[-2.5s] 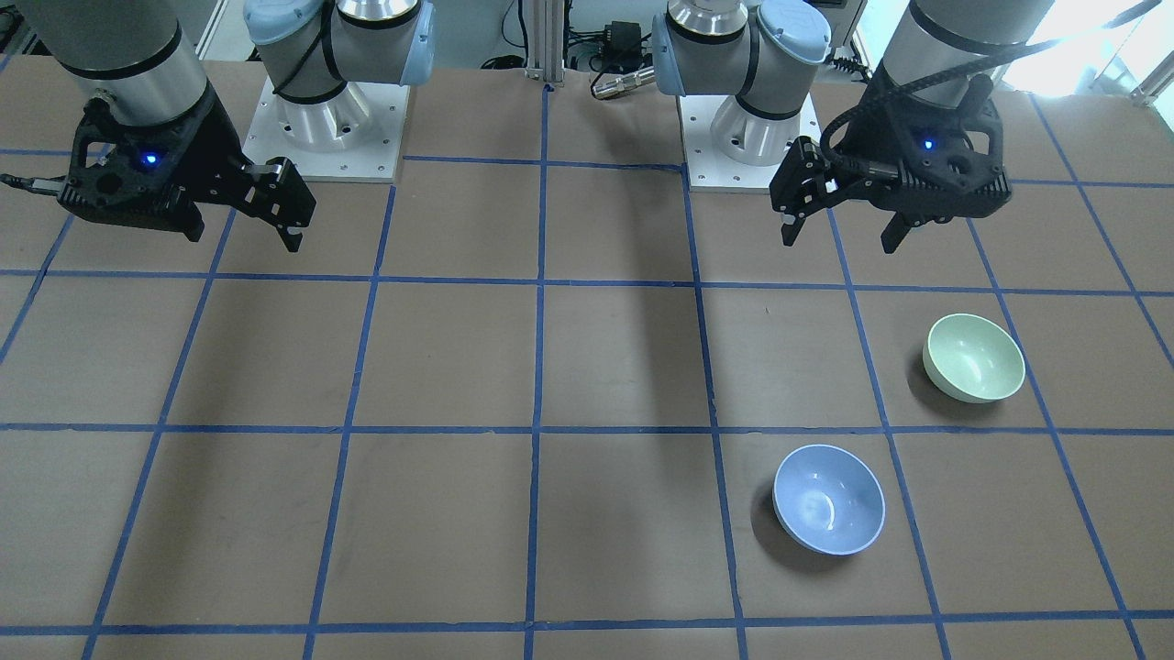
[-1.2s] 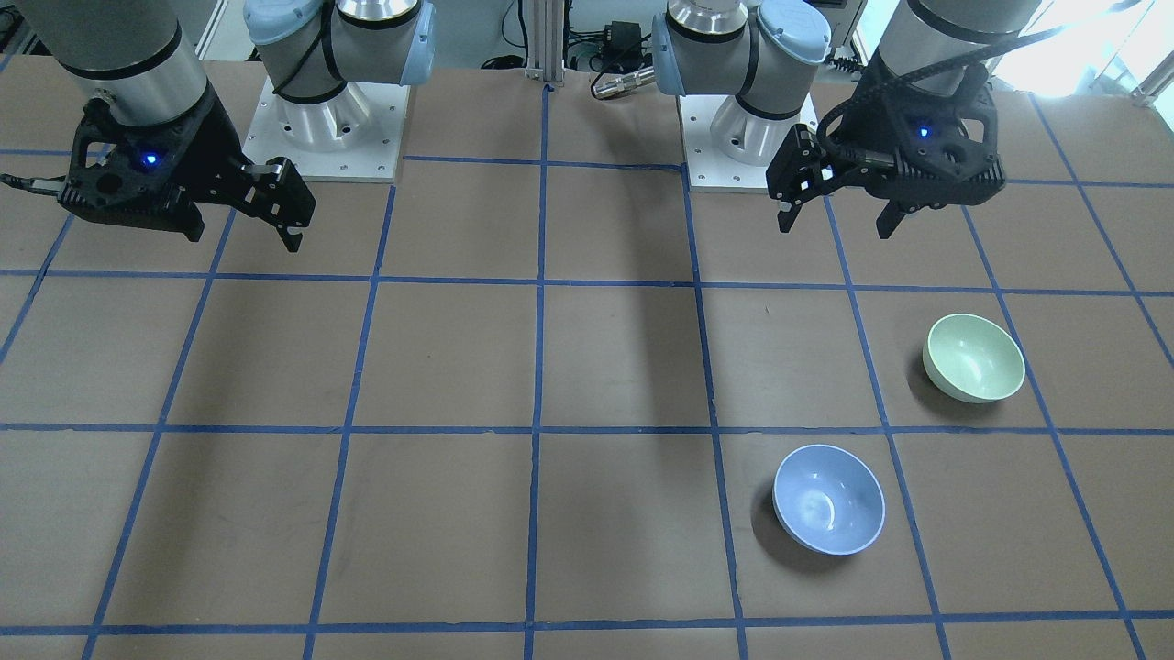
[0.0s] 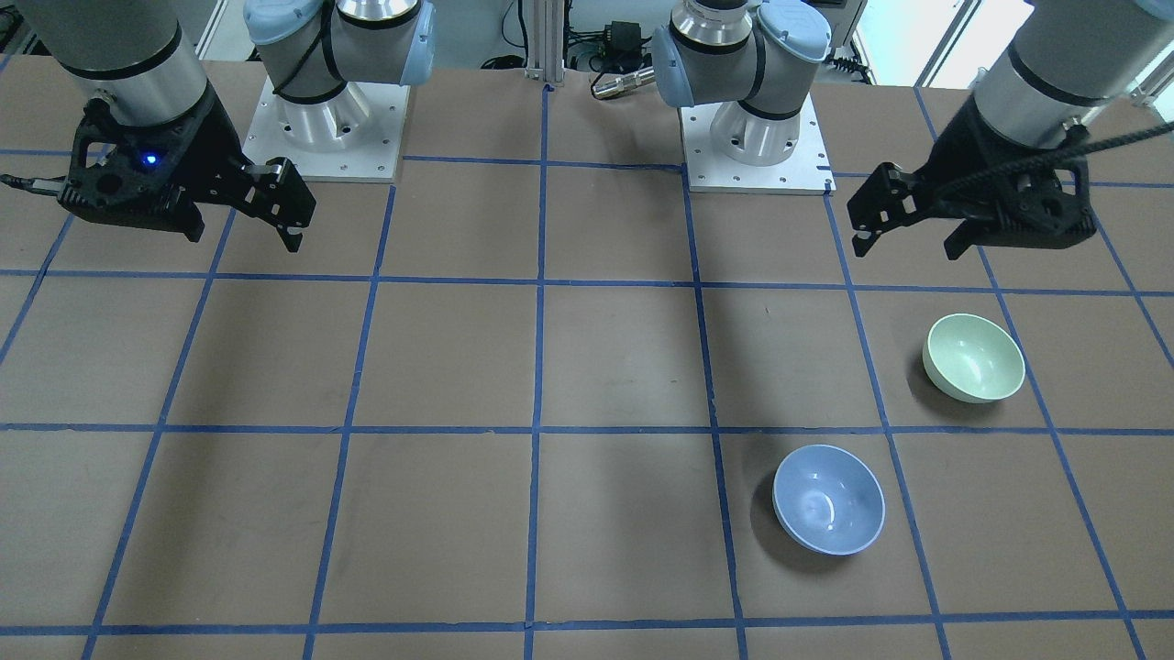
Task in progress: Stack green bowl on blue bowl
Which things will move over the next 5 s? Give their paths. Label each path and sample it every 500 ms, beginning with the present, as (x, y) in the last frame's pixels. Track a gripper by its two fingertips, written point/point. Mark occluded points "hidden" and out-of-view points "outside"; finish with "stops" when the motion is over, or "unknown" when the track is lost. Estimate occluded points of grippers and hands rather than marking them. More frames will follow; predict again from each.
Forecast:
robot's left gripper: (939, 253)/(855, 250) (1006, 282)/(935, 276) (1058, 318)/(993, 314) (1066, 340)/(1007, 336) (1036, 358)/(983, 353) (1022, 364)/(971, 359) (1018, 367)/(967, 362) (1015, 369)/(964, 364) (1011, 370)/(962, 365) (1004, 371)/(963, 367) (987, 372)/(972, 370)

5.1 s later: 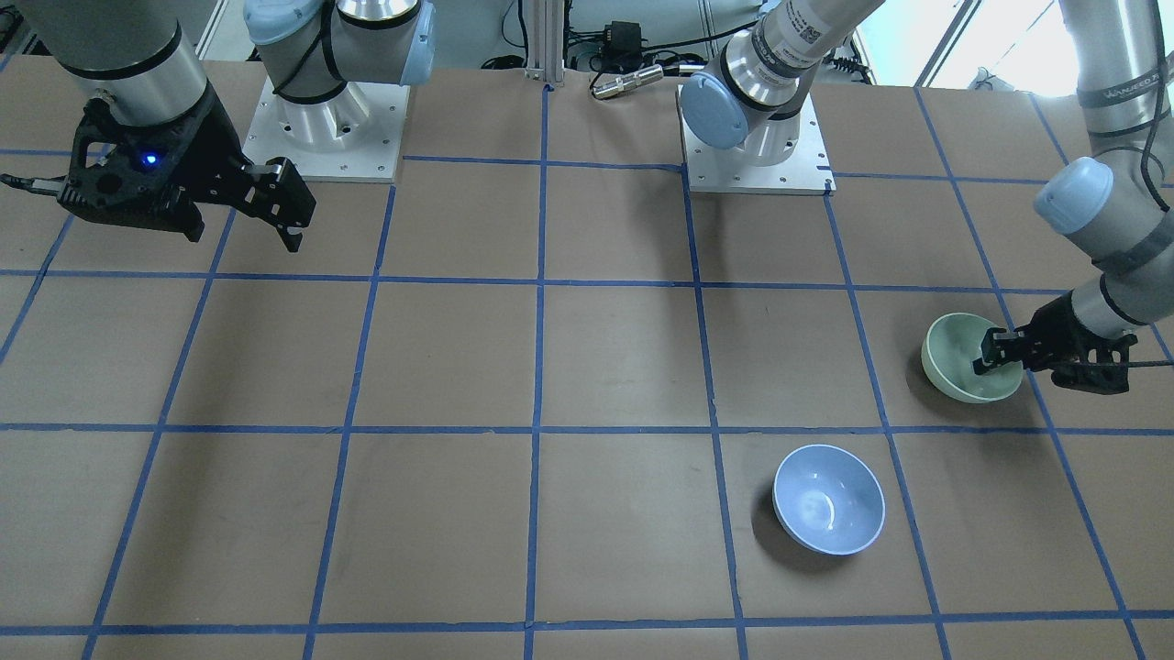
green bowl: (972, 358) (972, 358) (972, 357) (971, 355) (972, 353) (985, 350) (997, 348) (980, 367) (947, 399) (915, 430) (893, 459)
robot's left gripper: (985, 372)/(974, 370) (986, 372)/(975, 370) (987, 372)/(976, 370) (992, 369)/(984, 368) (997, 363)/(991, 361) (1017, 352)/(1012, 351) (1030, 353)/(1024, 352) (991, 370)/(985, 369) (941, 413)/(936, 412) (926, 452)/(921, 451) (909, 481)/(904, 481)

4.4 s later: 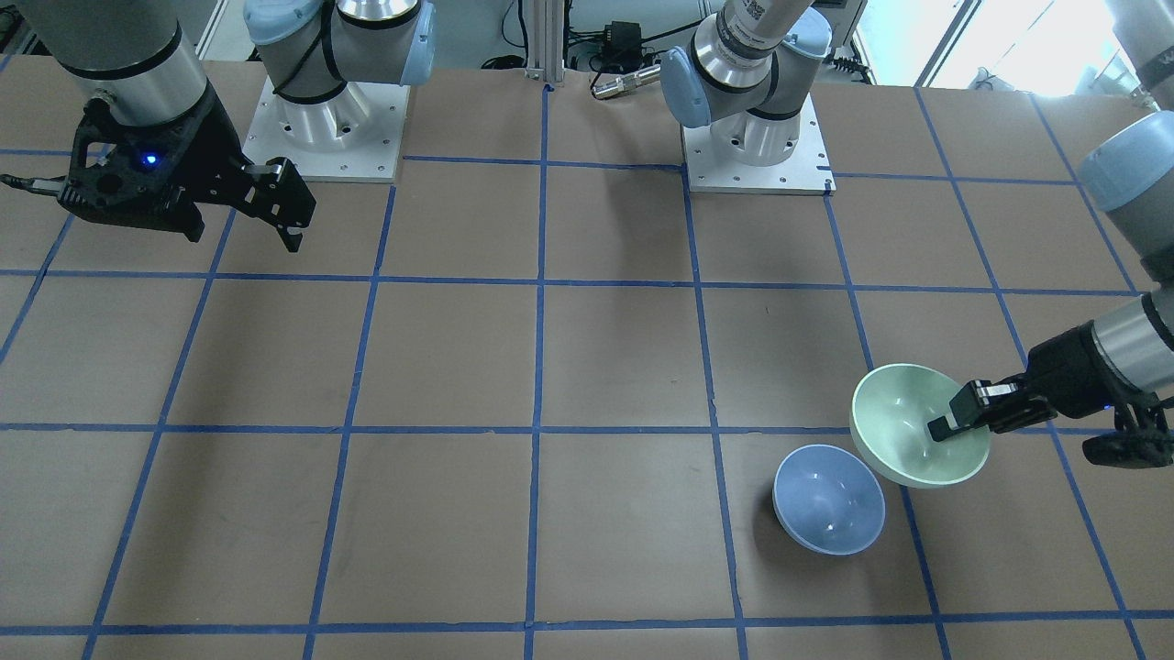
green bowl: (919, 425) (897, 454) (876, 480) (865, 479) (849, 486) (833, 499) stops
robot's left gripper: (930, 446)/(925, 445) (912, 478)/(907, 478) (889, 488)/(884, 487) (879, 486)/(873, 486) (876, 485)/(871, 485) (891, 489)/(860, 488) (914, 481)/(862, 478) (886, 437)/(815, 436) (871, 351)/(786, 349) (879, 260)/(788, 256) (885, 240)/(793, 237)

